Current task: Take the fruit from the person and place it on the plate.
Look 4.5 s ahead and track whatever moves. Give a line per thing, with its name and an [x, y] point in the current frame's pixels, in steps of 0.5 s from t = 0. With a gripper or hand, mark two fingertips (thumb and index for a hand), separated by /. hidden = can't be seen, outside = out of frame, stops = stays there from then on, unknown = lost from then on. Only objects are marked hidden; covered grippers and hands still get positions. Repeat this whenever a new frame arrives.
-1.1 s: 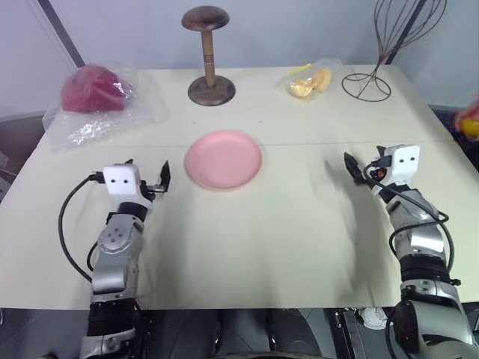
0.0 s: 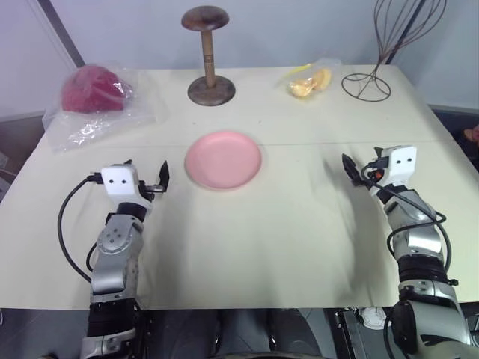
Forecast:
red and yellow mango: hidden hidden [299, 93] [261, 95] [254, 94] [247, 93] [250, 94] [246, 95] [242, 91] [226, 145]
left gripper: [131, 159]/[166, 160] [131, 159]/[166, 160] [133, 159]/[167, 160] [134, 157]/[167, 160] [135, 154]/[168, 158] [135, 150]/[168, 156] [202, 93]/[233, 107] [235, 80]/[266, 96] [234, 76]/[266, 92] [219, 135]/[245, 149]
right gripper: [343, 153]/[375, 147] [343, 153]/[375, 147] [343, 154]/[375, 147] [339, 158]/[367, 147] [335, 163]/[358, 146] [330, 168]/[348, 145] [319, 163]/[338, 141] [315, 161]/[337, 138] stops
human hand: outside outside [305, 78]/[281, 91] [262, 77]/[254, 98] [254, 76]/[248, 98] [246, 74]/[241, 99] [250, 74]/[243, 100] [242, 77]/[243, 103] [260, 70]/[258, 91] outside

